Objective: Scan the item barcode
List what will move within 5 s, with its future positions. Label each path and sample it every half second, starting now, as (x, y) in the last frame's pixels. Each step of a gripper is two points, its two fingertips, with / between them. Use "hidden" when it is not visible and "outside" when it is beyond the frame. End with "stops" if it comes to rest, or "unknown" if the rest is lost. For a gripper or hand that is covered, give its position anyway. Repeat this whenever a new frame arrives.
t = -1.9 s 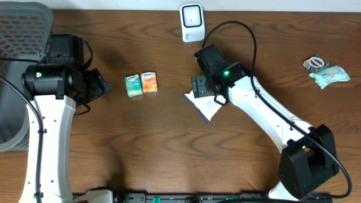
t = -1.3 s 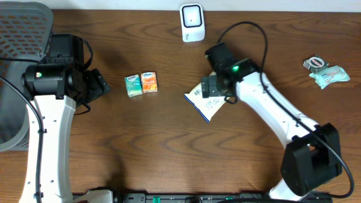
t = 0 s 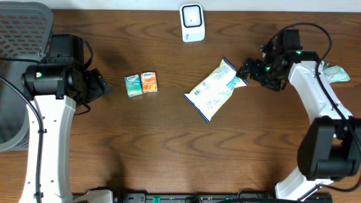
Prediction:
white and yellow snack bag: (215, 90) (215, 90) (215, 90) (214, 88) (209, 87) (205, 87) (204, 87) (208, 91) (210, 93) stops
robot's right gripper: (237, 74)/(260, 83) (230, 82)/(250, 90) (225, 86)/(245, 94) (222, 76)/(240, 83) (212, 72)/(225, 77) (197, 79)/(203, 81) (184, 89)/(193, 89) (188, 97)/(198, 97) (189, 97)/(205, 97) (202, 87)/(226, 89) (220, 81)/(244, 86)

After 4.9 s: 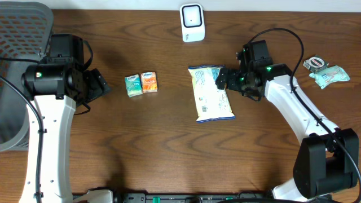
robot's right gripper: (217, 81)/(241, 87) (221, 80)/(247, 83) (213, 86)/(235, 88) (216, 84)/(239, 85) (221, 82)/(242, 83) (223, 80)/(244, 81) (215, 86)/(232, 87) (212, 87)/(226, 88) (204, 91)/(219, 90) (207, 93)/(208, 93) (209, 91)/(209, 91)

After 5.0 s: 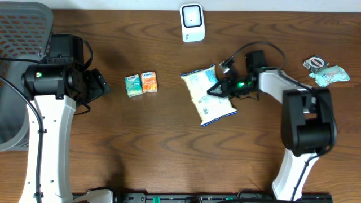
white and yellow snack bag: (208, 95) (216, 66) (212, 55) (206, 48) (205, 47) (204, 46) (200, 48) stops
robot's right gripper: (209, 91)/(209, 91) (218, 63)/(218, 63) (212, 46)/(212, 46) (208, 47)/(208, 47) (208, 42)/(208, 42) (208, 44)/(208, 44) (202, 47)/(202, 47) stops

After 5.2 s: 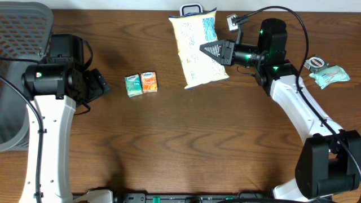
white and yellow snack bag: (199, 48) (201, 56) (217, 69) (236, 70) (229, 82) (222, 92) (221, 93) (220, 94) (216, 87) (204, 52) (195, 16)
robot's right gripper: (201, 47)/(201, 47) (202, 53)/(202, 53) (216, 67)/(216, 67) (246, 67)/(246, 67) (226, 83)/(230, 81) (188, 84)/(206, 74) (214, 77)/(238, 69) (215, 97)/(232, 91) (219, 92)/(219, 92) (200, 49)/(200, 49) (196, 6)/(197, 6)

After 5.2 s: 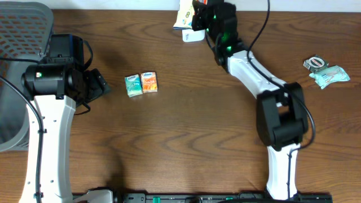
white and yellow snack bag: (195, 7) (196, 7) (203, 9) (247, 15) (305, 33) (324, 66) (342, 92) (349, 96) stops
robot's right gripper: (196, 3)/(196, 3) (201, 10)/(201, 10) (198, 6)/(198, 6) (246, 8)/(246, 8) (325, 41)/(325, 42) (353, 69)/(354, 70) (346, 79)/(360, 91) (343, 54)/(359, 69) (264, 37)/(282, 48) (194, 53)/(217, 54) (153, 76)/(173, 71)

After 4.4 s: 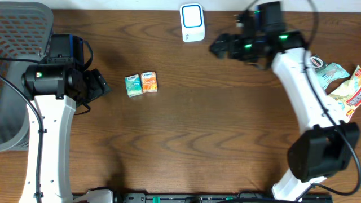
orange tissue pack: (149, 82) (149, 82) (149, 82) (149, 82) (161, 84) (165, 84) stops
robot's right gripper: (206, 49)/(229, 52) (158, 74)/(178, 69) (152, 69)/(170, 65) (150, 79)/(162, 77) (163, 83)/(174, 81) (170, 75)/(183, 72) (159, 74)/(174, 70) (159, 77)/(173, 72) (163, 74)/(177, 70) (161, 75)/(175, 70) (162, 80)/(175, 75)

